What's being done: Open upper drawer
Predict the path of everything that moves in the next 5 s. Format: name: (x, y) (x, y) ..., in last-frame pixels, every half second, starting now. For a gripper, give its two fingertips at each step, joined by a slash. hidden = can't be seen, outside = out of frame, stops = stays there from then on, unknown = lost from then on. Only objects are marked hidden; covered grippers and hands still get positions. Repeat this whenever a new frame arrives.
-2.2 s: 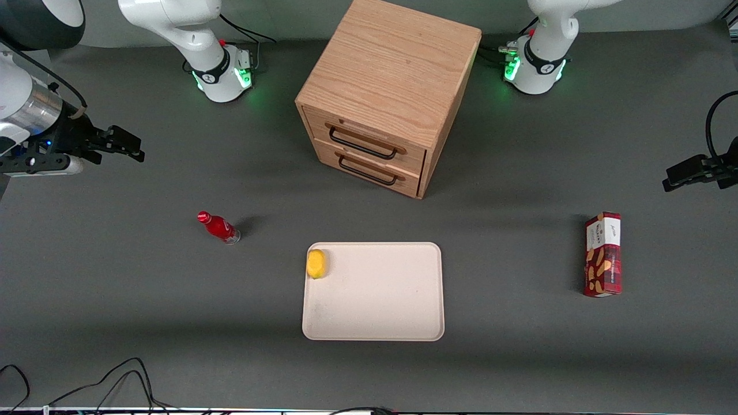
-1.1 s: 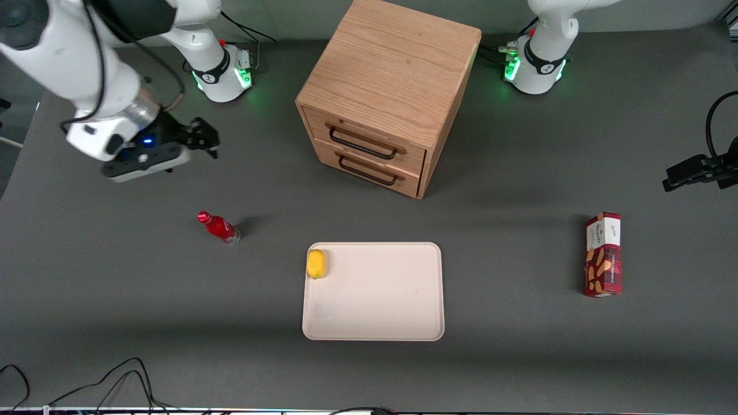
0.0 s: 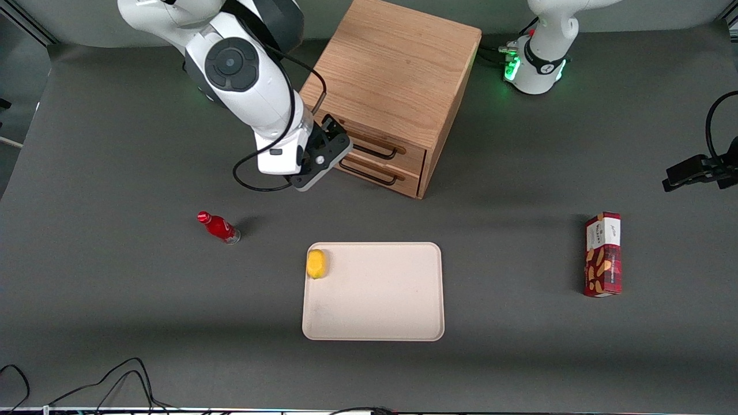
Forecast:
gripper: (307, 175)/(337, 148) (316, 176)/(341, 146) (322, 174)/(346, 144) (328, 173)/(351, 143) (338, 165)/(358, 134) (339, 168)/(359, 137) (341, 171)/(361, 140) (342, 175)/(362, 144) (344, 179)/(363, 148) (344, 183)/(363, 153) (340, 197)/(360, 167)

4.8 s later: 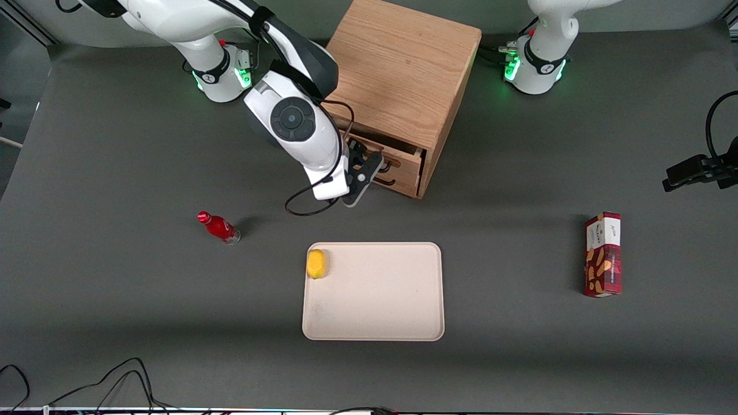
upper wooden drawer with black handle: (379, 107) (376, 116) (372, 123) (369, 130) (366, 136) (364, 142) (362, 147) (359, 152) (357, 157) (355, 162) (353, 166)
gripper: (340, 194)/(360, 165) (340, 199)/(360, 170) (338, 206)/(358, 176) (333, 214)/(354, 184) (327, 219)/(349, 190) (322, 226)/(345, 196) (318, 233)/(342, 203) (316, 239)/(339, 209) (314, 244)/(336, 214) (309, 249)/(332, 218) (303, 255)/(327, 225)

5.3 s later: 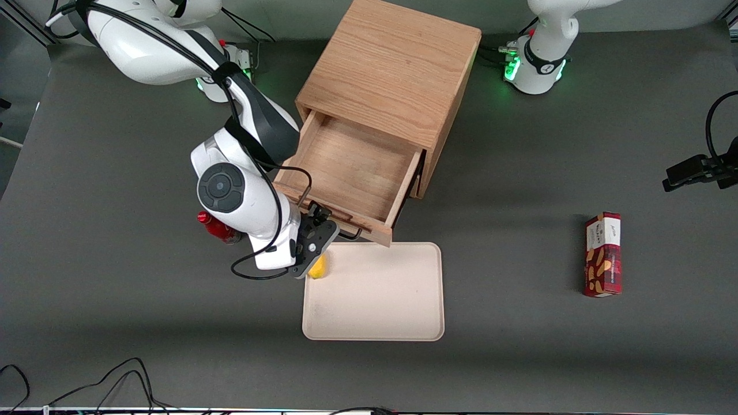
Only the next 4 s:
upper wooden drawer with black handle: (352, 168) (349, 177) (345, 184) stops
gripper: (302, 257)/(326, 227) (294, 265)/(319, 235) (286, 271)/(312, 241) (273, 268)/(301, 237) (237, 231)/(268, 198) (178, 177)/(216, 148) (111, 148)/(152, 130) (94, 135)/(136, 124) (93, 132)/(132, 123)

